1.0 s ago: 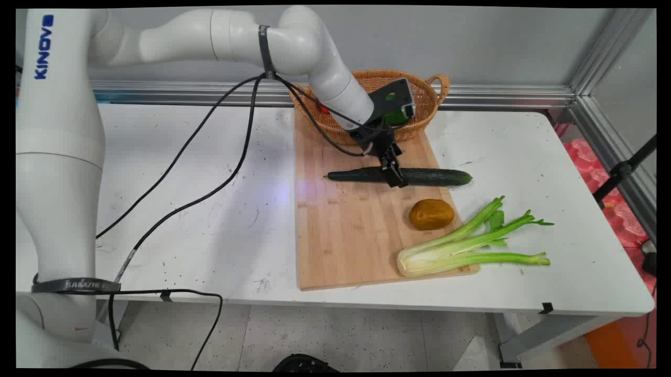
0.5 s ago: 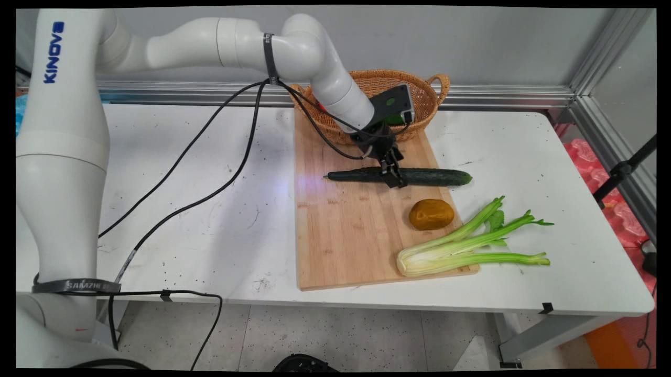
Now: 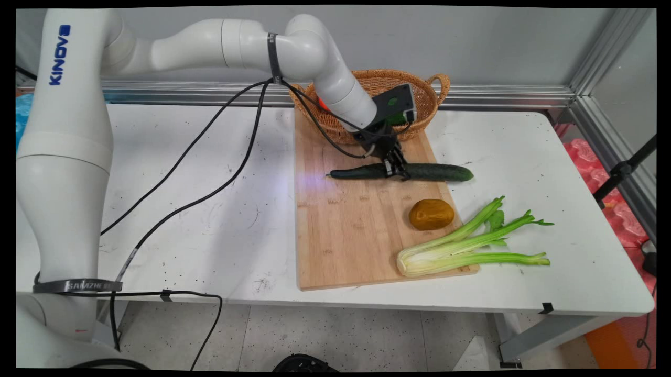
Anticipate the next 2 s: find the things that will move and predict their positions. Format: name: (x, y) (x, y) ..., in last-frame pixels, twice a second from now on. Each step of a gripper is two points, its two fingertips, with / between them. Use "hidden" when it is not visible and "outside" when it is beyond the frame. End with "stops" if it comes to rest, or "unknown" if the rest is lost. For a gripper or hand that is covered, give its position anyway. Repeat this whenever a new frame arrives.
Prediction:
dark green cucumber: (403, 171) (412, 164) (408, 169) (391, 183) (380, 185)
black robot gripper: (399, 179)/(396, 164) (410, 173)/(407, 158) (410, 179)/(406, 163) (394, 192)/(389, 175) (381, 196)/(376, 179)

